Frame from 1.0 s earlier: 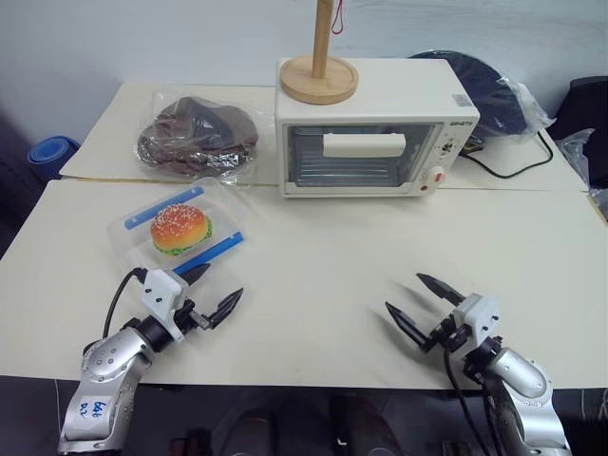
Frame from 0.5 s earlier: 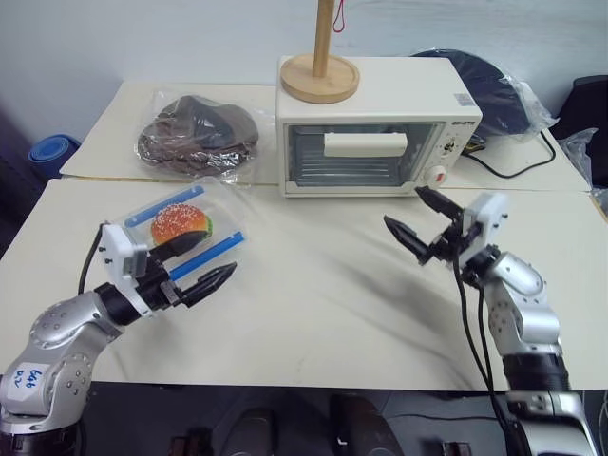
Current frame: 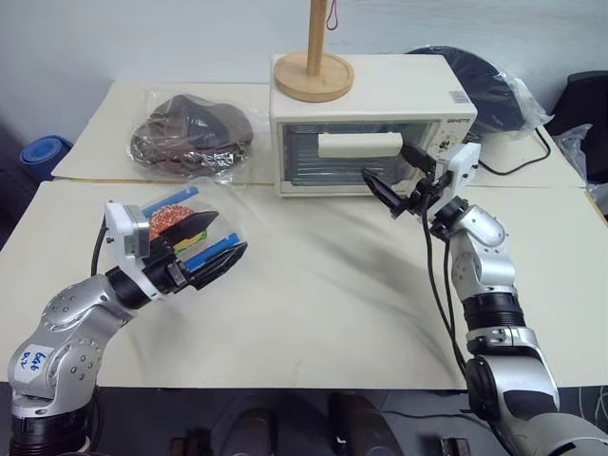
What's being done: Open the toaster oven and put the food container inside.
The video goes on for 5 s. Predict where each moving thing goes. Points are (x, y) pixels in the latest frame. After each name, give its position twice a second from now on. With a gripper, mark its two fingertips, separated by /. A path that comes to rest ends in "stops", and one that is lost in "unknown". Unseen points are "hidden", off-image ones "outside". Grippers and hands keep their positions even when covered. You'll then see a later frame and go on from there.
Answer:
glass toaster oven door: (354, 157) (352, 193) (355, 198) (355, 221) (352, 224) (357, 226) (354, 226) (350, 225) (354, 226) stops
clear food container with blue clips: (175, 234) (175, 234) (176, 233) (181, 231) (177, 232) (185, 229) (178, 235) (172, 236) (200, 205) (333, 193) (353, 213)
toy hamburger: (176, 229) (176, 229) (177, 228) (182, 226) (177, 227) (185, 224) (179, 230) (168, 232) (172, 204) (298, 184) (351, 198)
left gripper: (219, 213)/(247, 243) (225, 182)/(246, 198) (280, 184)/(285, 188) (306, 223)/(309, 227) (183, 222)/(210, 238) (44, 252)/(85, 251) (66, 253)/(91, 251) (118, 249)/(122, 255) (143, 212)/(145, 220) (279, 192)/(279, 199) (307, 180)/(310, 186)
right gripper: (395, 142)/(362, 170) (389, 199)/(357, 236) (408, 204)/(373, 240) (448, 230)/(414, 264) (411, 223)/(389, 270) (373, 219)/(356, 274) (373, 227)/(355, 280) (383, 239)/(364, 289) (397, 242)/(375, 288) (422, 257)/(394, 301) (427, 251)/(394, 290)

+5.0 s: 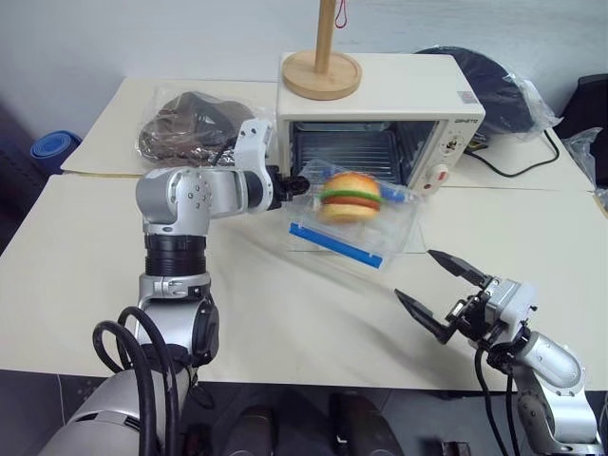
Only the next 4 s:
glass toaster oven door: (355, 226) (360, 227) (361, 227) (362, 226) (359, 226) (353, 225) (348, 224) (347, 218) (349, 209)
clear food container with blue clips: (353, 213) (359, 218) (361, 201) (362, 185) (358, 164) (349, 149) (342, 146) stops
toy hamburger: (351, 198) (381, 222) (384, 205) (387, 187) (382, 164) (370, 145) (364, 139) stops
left gripper: (307, 180)/(310, 186) (246, 231)/(250, 237) (275, 220)/(279, 225) (305, 209)/(308, 214) (316, 186)/(320, 190) (307, 179)/(310, 183) (272, 215)/(276, 237) (220, 230)/(230, 274) (204, 213)/(220, 253)
right gripper: (427, 251)/(394, 290) (378, 301)/(375, 315) (382, 268)/(380, 278) (386, 235)/(385, 241) (384, 202)/(383, 206) (383, 184)/(382, 188) (409, 210)/(408, 214) (428, 237)/(427, 241) (408, 217)/(407, 220)

